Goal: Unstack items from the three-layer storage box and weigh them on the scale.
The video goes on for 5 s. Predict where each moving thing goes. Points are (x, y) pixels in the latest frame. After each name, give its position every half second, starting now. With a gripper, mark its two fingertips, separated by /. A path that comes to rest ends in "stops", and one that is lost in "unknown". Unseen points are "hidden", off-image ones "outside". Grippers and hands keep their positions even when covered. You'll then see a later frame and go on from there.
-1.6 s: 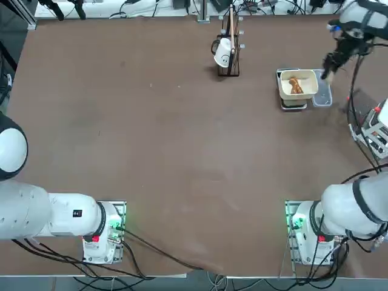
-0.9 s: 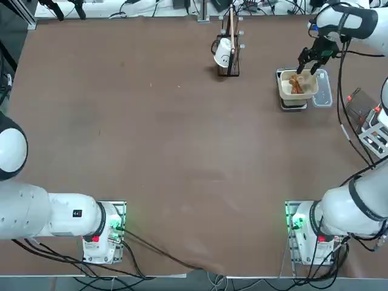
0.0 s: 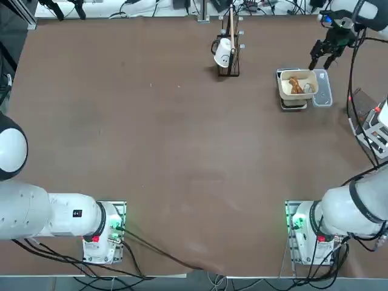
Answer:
translucent drawer with red knob: (361, 107) (361, 107) (361, 107) (361, 107) (361, 107) (363, 109) (366, 111) (371, 115) (377, 120) (380, 122) (381, 123)
right gripper: (310, 69)/(326, 69) (323, 74)/(333, 72) (333, 79)/(337, 75) (335, 89)/(338, 86) (339, 101)/(341, 97) (343, 109)/(344, 105) (346, 113)/(348, 109) (351, 116)/(353, 112) (356, 119)/(358, 115) (360, 122)/(362, 118) (361, 123)/(363, 119)

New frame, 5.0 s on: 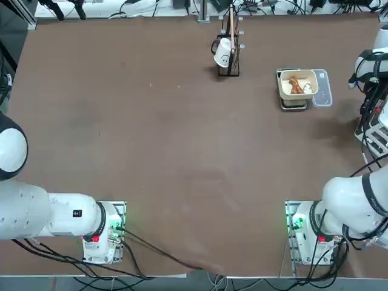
right gripper: (361, 123)/(363, 119) (356, 114)/(358, 111) (353, 108)/(355, 105) (355, 112)/(356, 110) (357, 119)/(359, 116) (357, 120)/(360, 117) (358, 121)/(360, 118) (358, 122)/(361, 119) (358, 122)/(361, 119) (358, 122)/(360, 119) (355, 120)/(357, 117)

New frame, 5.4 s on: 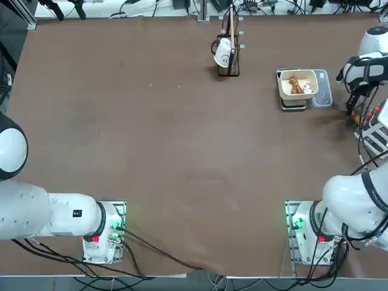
orange-brown bread piece: (358, 119) (353, 113) (352, 112) (352, 112) (352, 112) (352, 112) (353, 113) (354, 113) (355, 109) (348, 92) (325, 83)
translucent drawer with red knob: (363, 120) (355, 113) stops
right gripper: (348, 115)/(350, 112) (341, 107)/(344, 104) (339, 104)/(342, 101) (336, 96)/(339, 93) (351, 95)/(353, 93) (348, 103)/(352, 100) (346, 110)/(350, 106) (346, 114)/(351, 110) (348, 109)/(353, 106) (341, 92)/(347, 88) (321, 79)/(331, 76)

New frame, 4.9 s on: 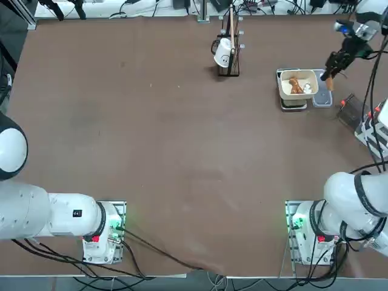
orange-brown bread piece: (329, 82) (311, 84) (292, 85) (286, 87) stops
translucent drawer with red knob: (354, 112) (354, 112) (354, 112) (354, 112) (354, 112) (354, 112) (360, 118) (366, 123) (370, 126) stops
right gripper: (322, 79)/(331, 77) (319, 76)/(330, 75) (317, 72)/(330, 72) (337, 82)/(344, 77) (336, 95)/(339, 91) (334, 106)/(337, 102) (341, 113)/(344, 109) (348, 119)/(351, 115) (353, 124)/(356, 120) (356, 126)/(359, 122) (356, 119)/(359, 116)

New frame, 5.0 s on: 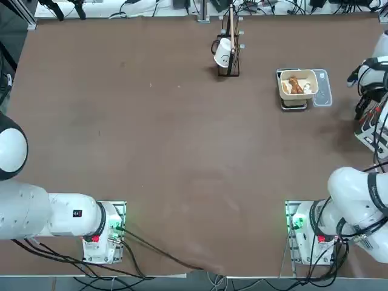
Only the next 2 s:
right gripper: (356, 119)/(359, 116) (347, 92)/(351, 90) (341, 61)/(353, 60) (338, 38)/(357, 38) (339, 28)/(359, 28)

